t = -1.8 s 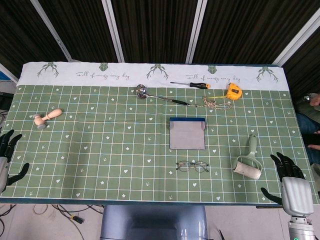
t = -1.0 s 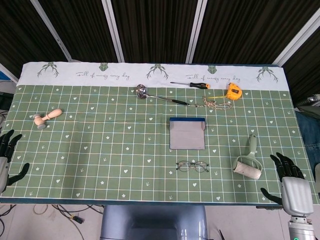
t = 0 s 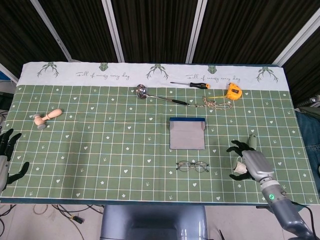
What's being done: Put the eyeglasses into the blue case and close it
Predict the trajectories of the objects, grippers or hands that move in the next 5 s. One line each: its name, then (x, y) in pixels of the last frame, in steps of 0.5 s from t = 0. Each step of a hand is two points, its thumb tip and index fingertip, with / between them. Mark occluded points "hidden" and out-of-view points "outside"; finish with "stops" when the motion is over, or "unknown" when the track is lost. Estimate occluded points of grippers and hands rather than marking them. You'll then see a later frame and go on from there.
thin-framed eyeglasses: (193, 166) (193, 166) (193, 166) (193, 166) (193, 166) (192, 166) (191, 160) (192, 143) (190, 132) (187, 127) (186, 127)
left robot hand: (28, 163)/(21, 134) (27, 162)/(20, 134) (26, 162)/(19, 134) (26, 162)/(19, 133) (26, 161)/(19, 133) (26, 161)/(18, 133) (26, 161)/(18, 133) (26, 161)/(18, 133) (24, 161)/(17, 132) stops
right robot hand: (230, 175)/(227, 151) (205, 169)/(204, 152) (195, 168)/(194, 158) (194, 168)/(194, 162) (193, 167)/(194, 163) (192, 166)/(193, 163) (191, 159)/(192, 156) (192, 142)/(193, 139) (190, 130)/(191, 128) (187, 126)/(188, 123) (186, 127)/(186, 124)

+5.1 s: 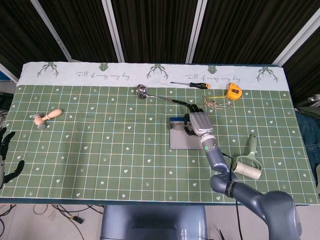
right robot hand: (186, 127)/(186, 124) (183, 131)/(181, 116) (182, 136)/(180, 115) (188, 142)/(182, 127) (191, 142)/(186, 126) (193, 139)/(188, 124) (192, 137)/(189, 122) (193, 148)/(189, 122) (197, 153)/(194, 124) (194, 152)/(192, 124) (193, 151)/(191, 123)

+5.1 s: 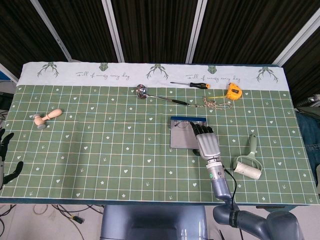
thin-framed eyeglasses: (190, 124) (190, 124) (190, 124) (190, 122) (189, 120) stops
blue glasses case: (188, 133) (188, 133) (188, 132) (187, 131) (187, 127) (186, 121) (186, 121) (186, 121) (186, 121) (186, 122) (185, 124)
right robot hand: (193, 150)/(190, 122) (192, 149)/(190, 124) (192, 149)/(190, 125) (192, 147)/(189, 127) (193, 142)/(190, 127) (194, 130)/(191, 116) (191, 130)/(190, 121) (191, 130)/(190, 127) (189, 131)/(189, 128) (187, 134)/(188, 131) (186, 135)/(187, 132)

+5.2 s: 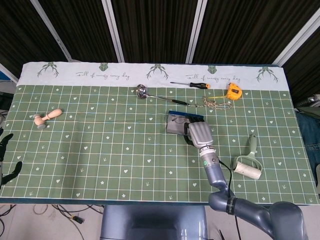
thin-framed eyeglasses: (187, 120) (182, 132) (180, 134) (179, 130) (181, 124) (181, 122) (183, 119) hidden hidden hidden hidden
blue glasses case: (185, 124) (180, 134) (178, 134) (177, 129) (178, 124) (179, 122) (182, 118) (184, 115) stops
right robot hand: (186, 135)/(186, 133) (182, 144)/(182, 141) (179, 143)/(179, 140) (179, 135)/(180, 132) (181, 130)/(182, 127) (182, 127)/(182, 123) (183, 124)/(184, 120) (186, 119)/(187, 114) (190, 116)/(190, 108) (192, 119)/(191, 103) (191, 123)/(190, 102)

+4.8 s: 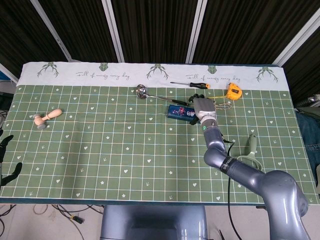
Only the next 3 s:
right robot hand: (190, 123)/(190, 101) (191, 123)/(191, 104) (191, 122)/(191, 106) (191, 124)/(191, 108) (190, 125)/(191, 109) (193, 123)/(192, 97) (207, 131)/(207, 101)

